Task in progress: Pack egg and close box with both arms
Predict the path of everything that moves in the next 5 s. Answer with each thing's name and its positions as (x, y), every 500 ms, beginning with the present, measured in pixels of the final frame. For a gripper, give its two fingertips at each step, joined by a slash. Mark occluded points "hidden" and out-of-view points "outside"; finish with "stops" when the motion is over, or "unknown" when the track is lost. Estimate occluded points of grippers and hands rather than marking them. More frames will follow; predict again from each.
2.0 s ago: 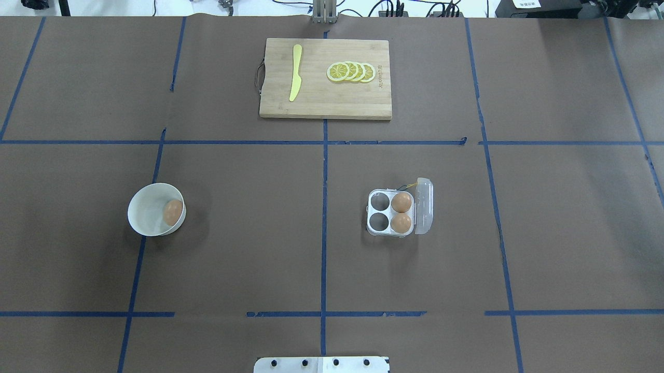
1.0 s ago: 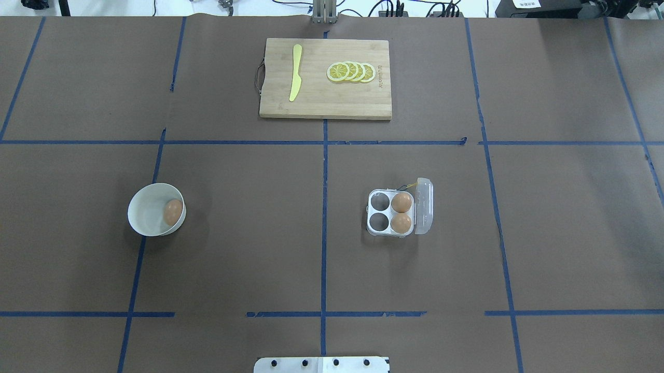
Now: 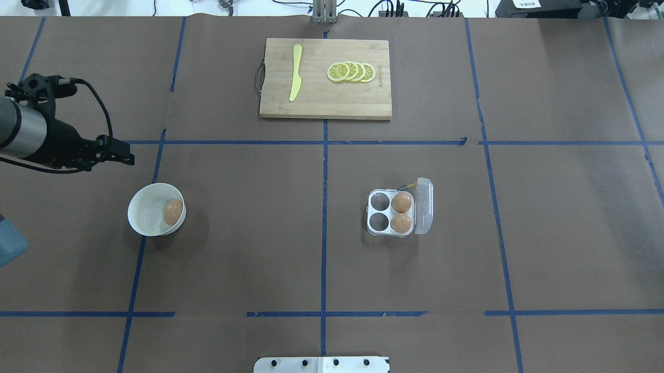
robot's left gripper: (90, 164)/(130, 159) (113, 187)/(149, 184) (128, 197)/(162, 196) (137, 198)/(170, 197) (141, 204)/(174, 204) (148, 212)/(180, 212) (148, 211)/(178, 211) (148, 212)/(177, 212) (149, 213)/(177, 213) stops

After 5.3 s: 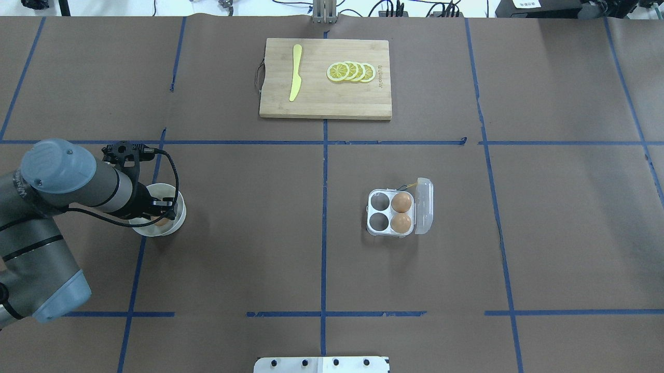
brown egg: (164, 217) (161, 203) (196, 170) (294, 165) (356, 177) (381, 189) hidden hidden (381, 199) stops
robot's left gripper: (153, 214)/(172, 214) (143, 204)/(163, 204) (187, 170)/(207, 168) (284, 167)/(303, 165) (351, 185)/(370, 186) (375, 194)/(394, 196) (378, 195)/(397, 197) (368, 195)/(404, 197) (348, 185)/(388, 186) (286, 168)/(328, 171) (208, 127)/(252, 135)
robot's right gripper: outside outside outside outside outside outside outside outside outside (660, 125)/outside (549, 150)/(588, 159)

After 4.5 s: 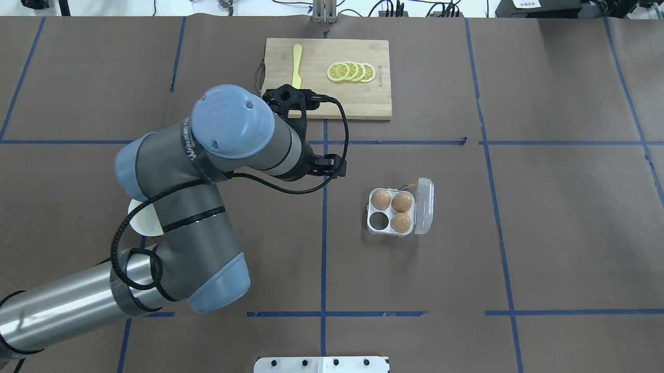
robot's left gripper: (287, 168)/(330, 172) (209, 128)/(253, 135) (180, 115)/(225, 127) (171, 111)/(216, 122) (166, 115)/(210, 125) (154, 124)/(197, 134) (68, 113)/(109, 128) outside outside outside outside
robot's right gripper: (662, 124)/outside (551, 148)/(590, 158) (482, 202)/(508, 210) (455, 223)/(455, 223) (393, 206)/(393, 206) (361, 197)/(361, 197) (362, 172)/(387, 178) (480, 114)/(526, 112) (648, 121)/outside outside outside

